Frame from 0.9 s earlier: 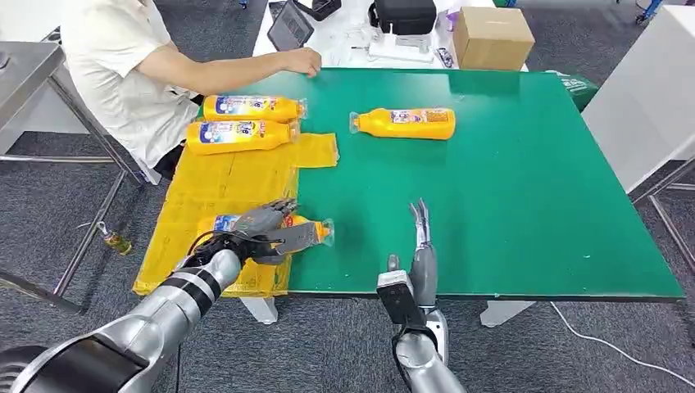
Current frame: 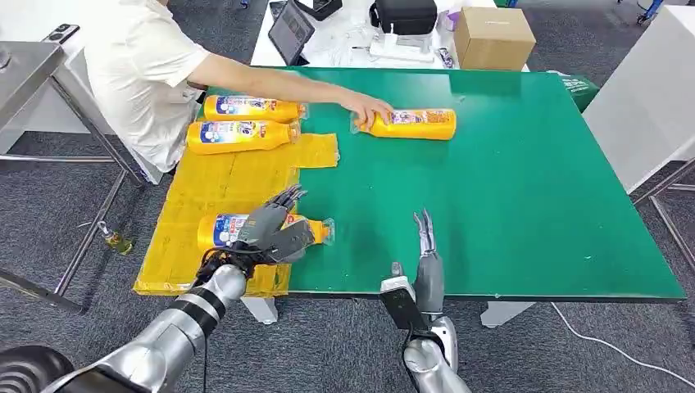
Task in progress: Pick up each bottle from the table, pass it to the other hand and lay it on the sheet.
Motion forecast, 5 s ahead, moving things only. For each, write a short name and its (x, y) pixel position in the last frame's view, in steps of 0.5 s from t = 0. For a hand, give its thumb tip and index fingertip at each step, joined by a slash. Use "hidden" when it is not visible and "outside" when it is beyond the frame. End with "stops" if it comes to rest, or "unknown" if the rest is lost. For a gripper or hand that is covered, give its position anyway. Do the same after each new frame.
orange detergent bottle: (405, 124) (418, 214) (416, 233) (416, 233) (416, 231) (414, 233) (414, 232) (414, 229) (415, 223) (409, 217) (377, 211)
orange detergent bottle: (264, 232) (264, 232) (264, 232) (247, 197) (236, 158) stops
left robot hand: (307, 238)/(302, 190) (313, 255)/(307, 192) (305, 271)/(256, 204) (306, 268)/(253, 199) (313, 259)/(258, 189) (321, 262)/(269, 189) (325, 262)/(273, 189) (330, 259)/(280, 185) (333, 256)/(284, 181) (332, 258)/(287, 190) (330, 264)/(292, 210)
right robot hand: (396, 263)/(426, 211) (404, 264)/(435, 211) (433, 266)/(470, 210) (464, 256)/(502, 204) (451, 256)/(475, 201) (440, 260)/(454, 205) (432, 260)/(446, 206) (427, 254)/(441, 204) (429, 247)/(439, 206) (422, 245)/(432, 205) (392, 250)/(402, 206)
human hand: (382, 109)/(391, 122) (390, 193)/(399, 211) (357, 203)/(371, 217) (301, 187)/(294, 211) (294, 139)/(291, 164) (324, 59)/(322, 74) (330, 75)/(329, 88) stops

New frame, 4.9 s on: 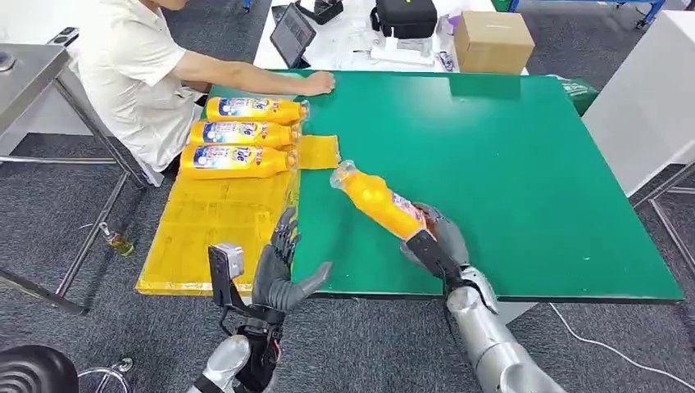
orange detergent bottle: (390, 208) (327, 224) (302, 239) (285, 248) (282, 250) (275, 249) (254, 234) (249, 221) (267, 218) stops
left robot hand: (330, 263)/(292, 207) (331, 271)/(290, 218) (327, 260)/(283, 211) (319, 255)/(284, 206) (314, 260)/(289, 221) (308, 258)/(277, 224) (278, 245)/(242, 211) (260, 238)/(242, 193) (277, 232)/(271, 191) (281, 231)/(275, 193) (285, 229)/(279, 194)
right robot hand: (403, 246)/(414, 204) (347, 263)/(356, 215) (325, 281)/(330, 226) (309, 292)/(313, 231) (305, 296)/(315, 223) (319, 297)/(347, 210) (385, 275)/(437, 184) (450, 248)/(516, 166) (446, 245)/(500, 171) (429, 245)/(475, 175) (413, 244)/(450, 178)

